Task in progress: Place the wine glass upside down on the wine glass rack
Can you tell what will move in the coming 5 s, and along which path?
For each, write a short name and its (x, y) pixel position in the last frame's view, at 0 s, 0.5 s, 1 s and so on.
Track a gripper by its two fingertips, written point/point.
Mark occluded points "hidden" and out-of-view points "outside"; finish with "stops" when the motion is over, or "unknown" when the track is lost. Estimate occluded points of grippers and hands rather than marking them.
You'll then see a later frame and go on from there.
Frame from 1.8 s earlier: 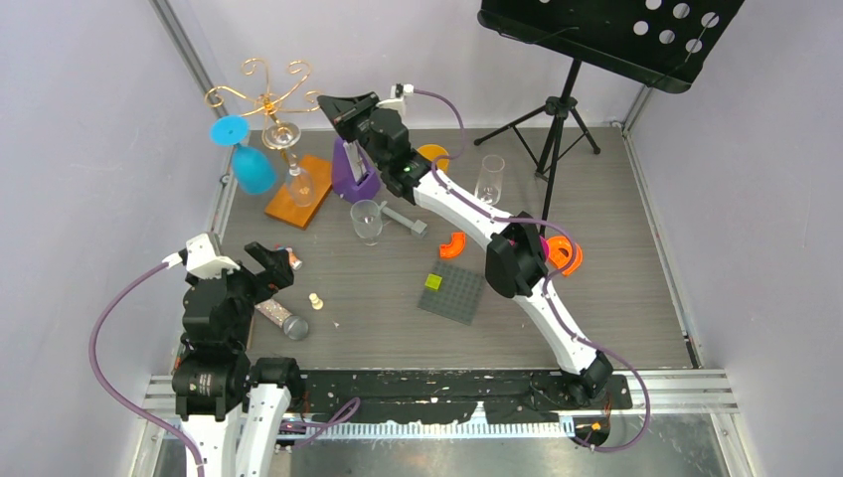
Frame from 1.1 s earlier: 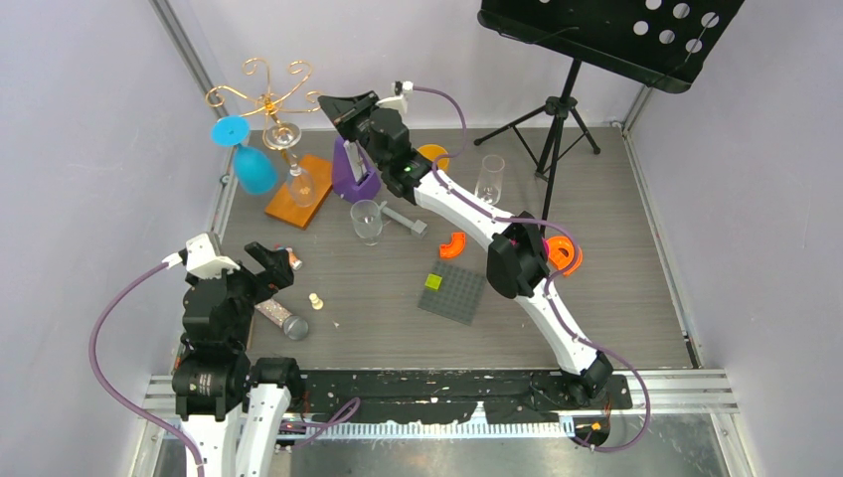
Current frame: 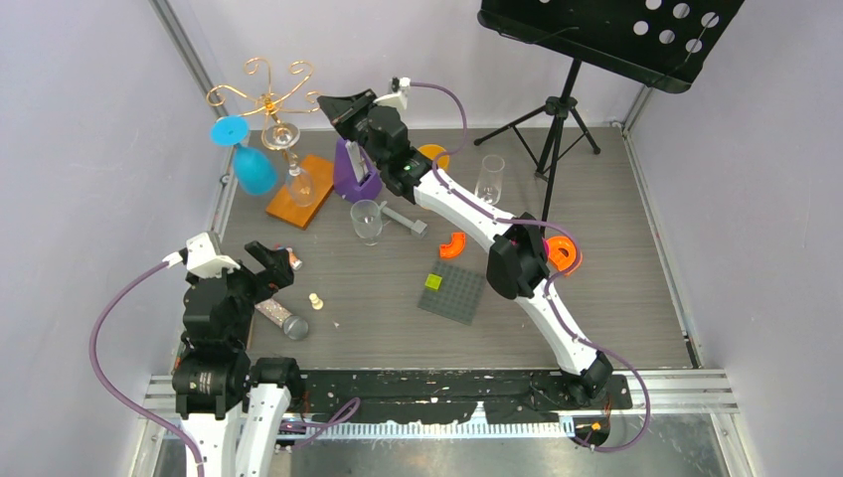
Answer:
gold wire glass rack with wooden base: (278, 145) (278, 144) (280, 143) (281, 142) (286, 140) (295, 138) (303, 136) (307, 136) stops
blue plastic wine glass: (245, 157) (245, 158) (247, 158) (249, 158) (255, 157) (265, 155) (269, 151) (275, 149) stops
clear slender long-stemmed glass: (291, 166) (290, 169) (293, 169) (294, 168) (300, 166) (310, 164) (315, 160) (320, 158) (325, 155) stops
purple metronome: (356, 170) (356, 170) (357, 170) (358, 170) (363, 170) (371, 171) stops
robot's right gripper: (319, 101)/(320, 102) (319, 101)/(320, 102) (323, 101)/(324, 102) (326, 101)/(327, 102) (332, 100)/(333, 101) (341, 95)/(342, 96) (348, 93)/(349, 94) (355, 91)/(356, 93) (354, 81)/(360, 90) (350, 76)/(355, 88) (349, 75)/(354, 88)

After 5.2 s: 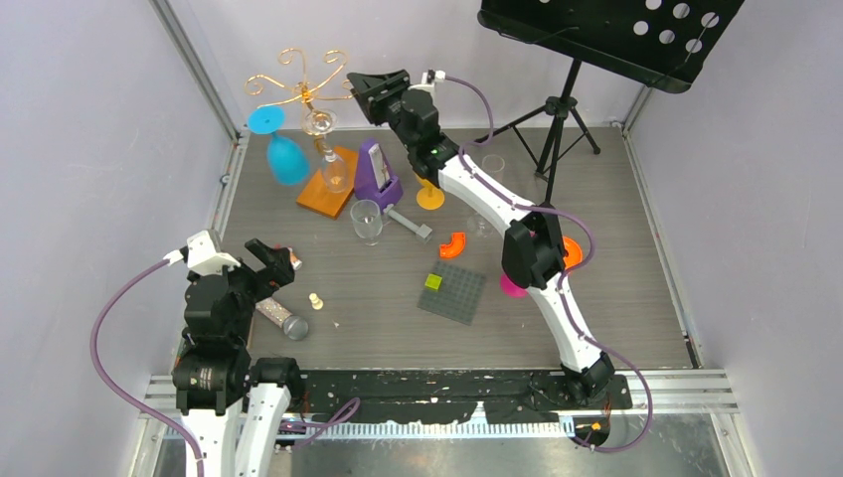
gold wire glass rack with wooden base: (310, 136) (310, 136) (310, 136) (310, 135) (311, 134) (313, 134) (314, 134) (312, 138) (311, 142) (309, 147) (308, 154)
blue plastic wine glass: (281, 148) (281, 148) (281, 148) (281, 148) (283, 147) (284, 146) (285, 146) (283, 150) (282, 156) (280, 162) (280, 171)
robot's right gripper: (348, 78)/(351, 91) (344, 81)/(347, 92) (343, 85)/(344, 87) (344, 87)/(344, 88) (348, 89)/(349, 91) (350, 91)/(350, 92) (349, 92)/(350, 93) (348, 92)/(349, 94) (344, 95)/(344, 96) (343, 99)/(344, 101) (341, 104)/(341, 106)

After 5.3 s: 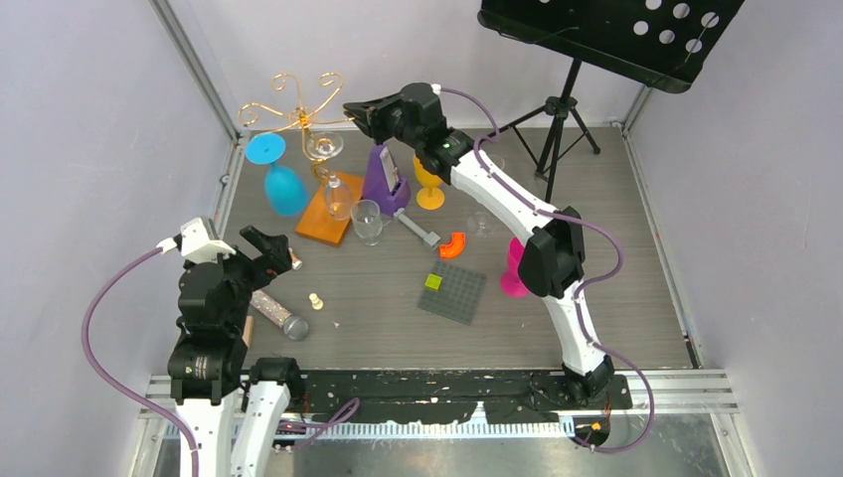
gold wire glass rack with wooden base: (307, 159) (307, 169) (311, 180) (318, 191) (327, 198) (340, 206) (346, 209) stops
clear ribbed wine glass: (366, 223) (366, 223) (367, 223) (372, 226) (382, 230) (396, 234) (403, 237) stops
blue plastic wine glass: (279, 177) (279, 187) (286, 203) (292, 215) (301, 226) (314, 237) (320, 241) stops
clear slender long-stemmed glass: (332, 177) (334, 185) (340, 198) (348, 208) (358, 219) (371, 229) (378, 232) stops
robot's left gripper: (246, 254)/(283, 235) (246, 254)/(283, 235) (246, 254)/(283, 235) (249, 255)/(286, 236) (253, 254)/(288, 235) (254, 251)/(289, 233) (255, 251)/(290, 233) (254, 251)/(289, 233) (234, 238)/(274, 225) (271, 147)/(311, 148) (317, 152)/(353, 156)
robot's right gripper: (343, 111)/(344, 112) (344, 119)/(344, 121) (350, 131)/(351, 133) (358, 140)/(358, 141) (368, 148)/(368, 150) (385, 158)/(386, 160) (384, 159)/(385, 161) (378, 158)/(378, 159) (385, 160)/(385, 161) stops

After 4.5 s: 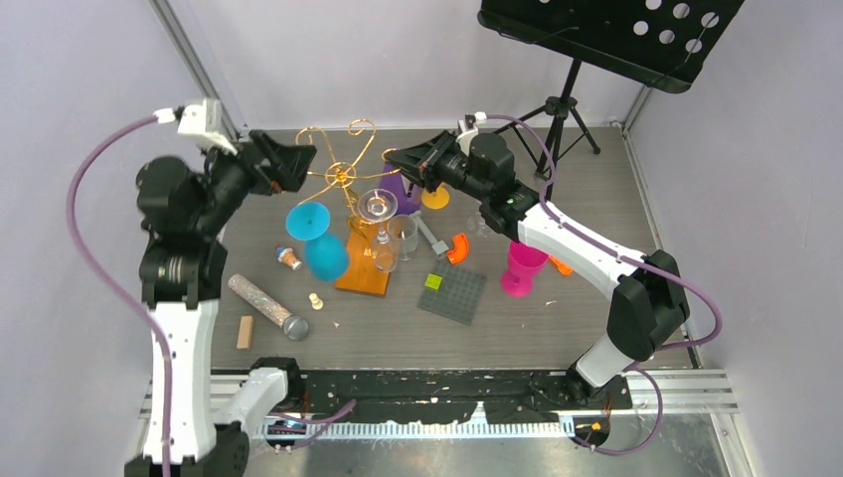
robot's left gripper: (273, 145)/(313, 146) (319, 152)/(355, 157) (319, 156)/(353, 163) (336, 164)/(351, 168) (343, 165)/(352, 168) stops
robot's right gripper: (386, 160)/(386, 161) (386, 160)/(386, 161) (385, 160)/(386, 161) (385, 159)/(385, 160) (386, 158)/(391, 169) (421, 149)/(431, 162) (436, 190)/(452, 193) (419, 223)/(437, 223) (407, 219)/(421, 218) (412, 222)/(418, 221) (421, 221)/(424, 220)

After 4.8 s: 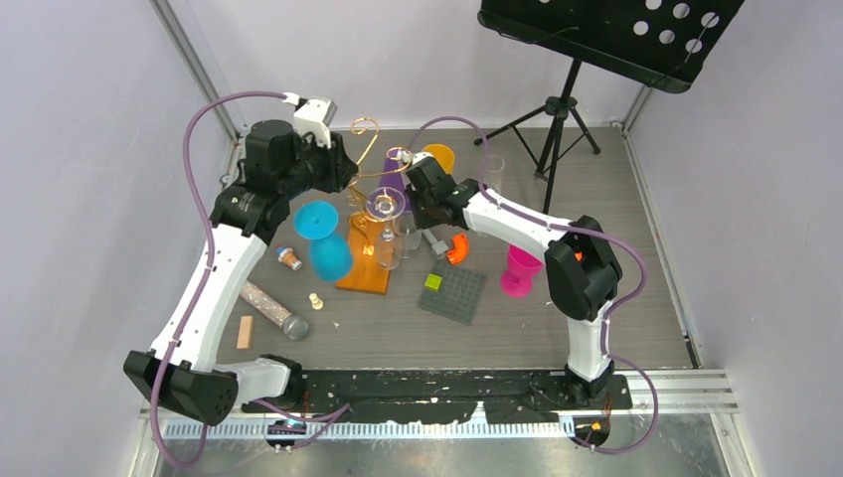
clear ribbed wine glass: (407, 235) (415, 235) (425, 237) (423, 235) (430, 214) (461, 181) (478, 162) (467, 170) (463, 177) (460, 179) (456, 176)
robot's left gripper: (346, 164)/(356, 167) (345, 163)/(357, 166) (344, 162)/(365, 168) (323, 144)/(361, 152) (302, 134)/(346, 143) (292, 124)/(339, 144) (357, 142)/(392, 175) (381, 142)/(412, 171) (392, 146)/(420, 179) (413, 159)/(425, 173) (420, 160)/(422, 162)
robot's right gripper: (418, 222)/(421, 221) (428, 221)/(431, 220) (441, 225)/(443, 225) (438, 223)/(440, 222) (448, 203)/(451, 203) (498, 171)/(501, 171) (509, 151)/(511, 150) (503, 160)/(505, 158) (501, 165)/(503, 162) (494, 169)/(495, 166) (488, 173)/(490, 170)

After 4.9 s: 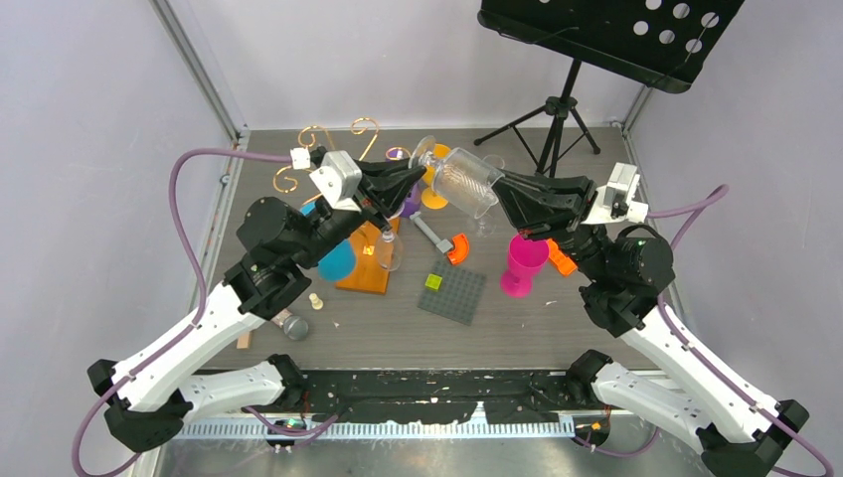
clear ribbed wine glass: (456, 177) (454, 175) (448, 174) (436, 165) (394, 159) (341, 182) (305, 224) (325, 242) (381, 243) (409, 275) (425, 297)
robot's left gripper: (420, 161)/(422, 163) (418, 153)/(421, 155) (417, 153)/(418, 154) (404, 149)/(406, 150) (351, 146)/(353, 147) (298, 171)/(299, 172) (256, 212)/(257, 213) (294, 224)/(295, 226) (367, 219)/(368, 220) (397, 244)/(397, 245) (421, 264)/(420, 265)
robot's right gripper: (490, 173)/(491, 170) (485, 172)/(487, 169) (483, 174)/(486, 169) (467, 191)/(476, 174) (471, 206)/(488, 177) (452, 200)/(470, 175) (444, 203)/(461, 177) (442, 203)/(458, 179) (459, 207)/(473, 183) (468, 251)/(474, 228) (456, 261)/(457, 239)

